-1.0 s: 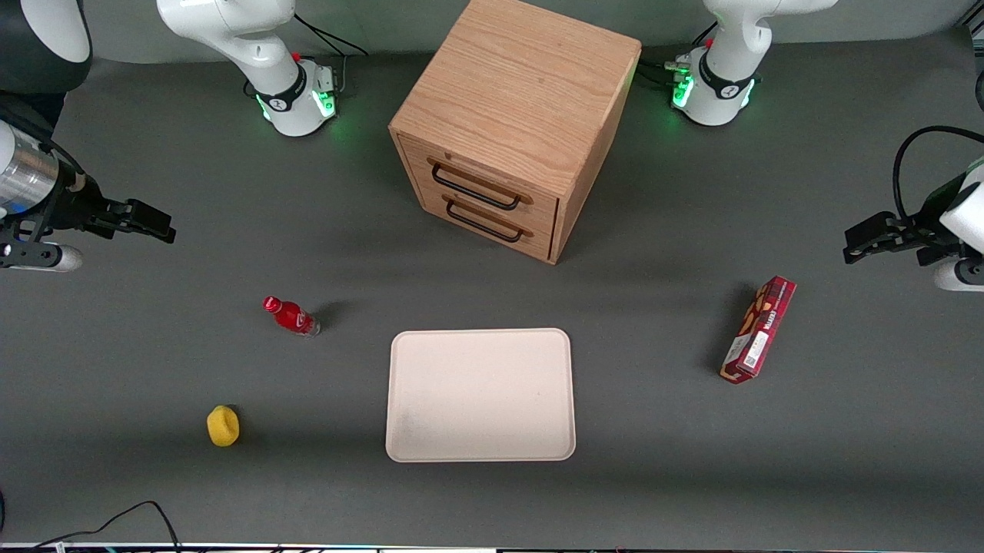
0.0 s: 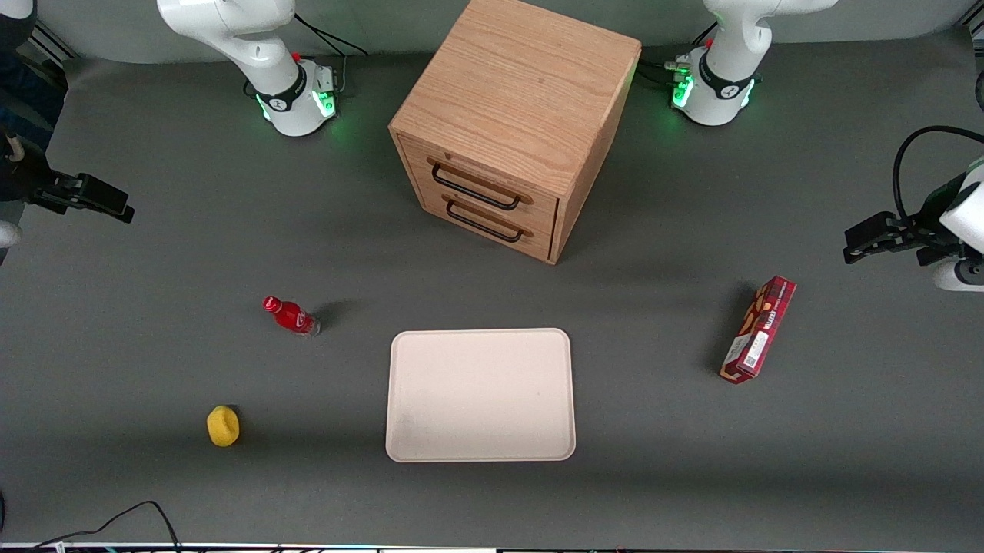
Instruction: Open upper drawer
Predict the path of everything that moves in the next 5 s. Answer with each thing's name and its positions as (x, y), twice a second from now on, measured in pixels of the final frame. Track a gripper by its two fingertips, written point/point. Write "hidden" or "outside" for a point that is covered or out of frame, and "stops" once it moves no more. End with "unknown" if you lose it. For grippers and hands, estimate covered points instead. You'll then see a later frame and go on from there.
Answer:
wooden upper drawer with black handle: (506, 128) (506, 128) (506, 128) (506, 128) (506, 128) (504, 132) (492, 158) (480, 183) (468, 207) (455, 229) (446, 246)
left gripper: (132, 218)/(129, 206) (190, 200)/(185, 182) (338, 135)/(333, 115) (439, 150)/(427, 134) (483, 180)/(469, 171) (483, 196)/(472, 190) (465, 224)/(455, 217) (448, 251)/(439, 245) (420, 276)/(408, 264) (385, 298)/(367, 277) (341, 303)/(321, 276)

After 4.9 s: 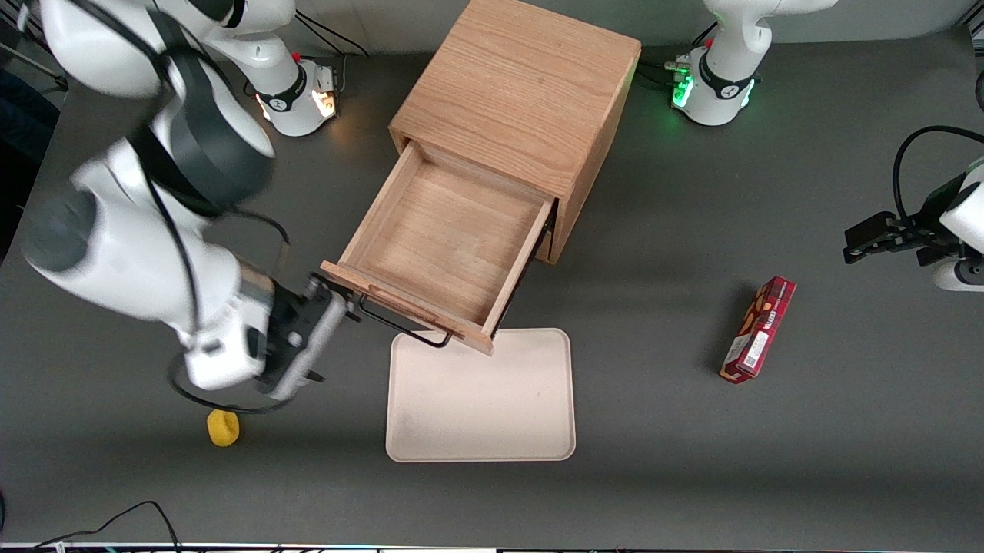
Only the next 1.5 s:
left gripper: (358, 315)/(337, 287) (289, 268)/(274, 243) (221, 221)/(211, 199) (169, 186)/(165, 166)

